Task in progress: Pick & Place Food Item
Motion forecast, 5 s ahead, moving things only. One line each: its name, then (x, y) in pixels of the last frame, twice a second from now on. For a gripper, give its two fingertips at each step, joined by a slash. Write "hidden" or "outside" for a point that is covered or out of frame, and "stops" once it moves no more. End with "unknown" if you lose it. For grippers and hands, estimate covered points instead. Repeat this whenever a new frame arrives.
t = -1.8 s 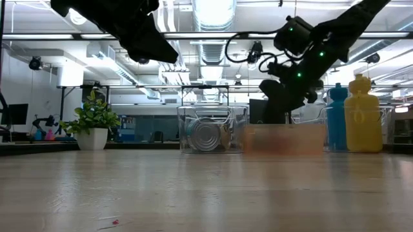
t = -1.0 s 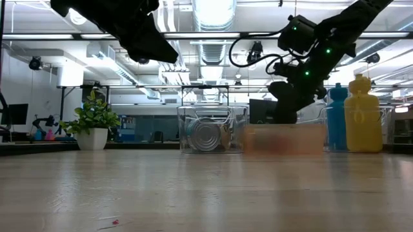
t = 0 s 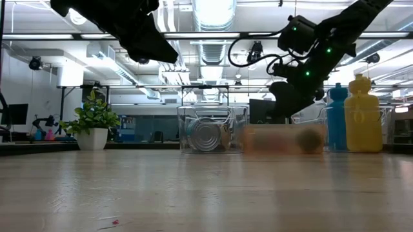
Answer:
robot's left gripper: (176, 61)/(177, 57) (176, 61)/(177, 57) (176, 61)/(177, 57) (176, 61)/(177, 57) (176, 61)/(177, 57) (176, 61)/(177, 57) (173, 49)/(172, 44) (161, 22)/(157, 13) (141, 14)/(135, 4) (115, 36)/(108, 27) (96, 28)/(90, 20)
robot's right gripper: (272, 120)/(284, 117) (270, 109)/(283, 109) (269, 103)/(280, 103) (266, 98)/(275, 99) (264, 95)/(272, 96) (261, 87)/(267, 89) (261, 74)/(264, 78) (262, 69)/(263, 72) (262, 69)/(263, 71) stops

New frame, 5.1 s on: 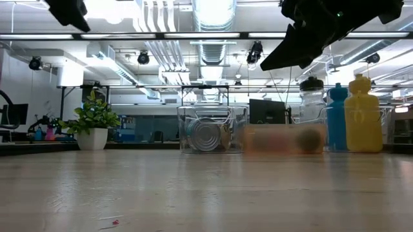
robot's left gripper: (91, 32)/(86, 24) (62, 52)/(58, 47) (30, 62)/(26, 55) outside outside outside outside outside outside outside outside

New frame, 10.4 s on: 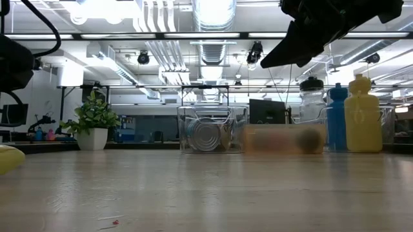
yellow banana: (10, 159) (11, 159) (17, 160) (21, 160) stops
robot's right gripper: (261, 65)/(261, 66) (261, 64)/(261, 65) (261, 63)/(261, 64) (261, 63)/(261, 64) (260, 59)/(260, 60) (250, 36)/(250, 37) (249, 32)/(249, 33) (249, 33)/(249, 34) stops

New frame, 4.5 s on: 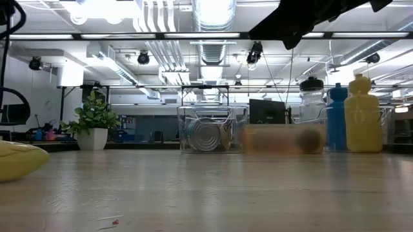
yellow banana: (21, 160) (21, 160) (23, 161) (31, 162) (46, 163) (61, 165) (66, 165) (67, 165) (70, 166) (78, 168) (85, 169)
magenta water bottle: hidden hidden hidden hidden hidden (23, 86) (32, 86) (35, 86) (49, 87) (82, 89) (152, 92)
robot's left gripper: outside outside outside outside outside outside (12, 138)/outside outside (16, 117)/outside (33, 154)/(9, 148) (108, 145)/(97, 141)

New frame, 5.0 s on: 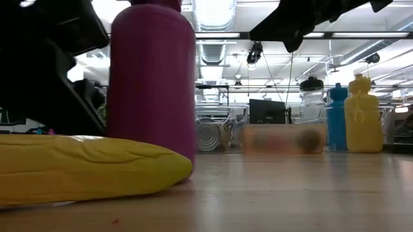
magenta water bottle: (152, 92) (175, 92) (214, 93) (284, 93) (303, 93) stops
robot's left gripper: (108, 145)/(97, 141) (133, 129)/(126, 122) (166, 135)/(163, 128) (235, 123)/(239, 119) (249, 114)/(255, 109) (250, 115)/(256, 111) stops
robot's right gripper: (250, 36)/(250, 37) (251, 34)/(251, 35) (252, 31)/(252, 32) (263, 16)/(262, 18) outside outside outside outside outside outside outside

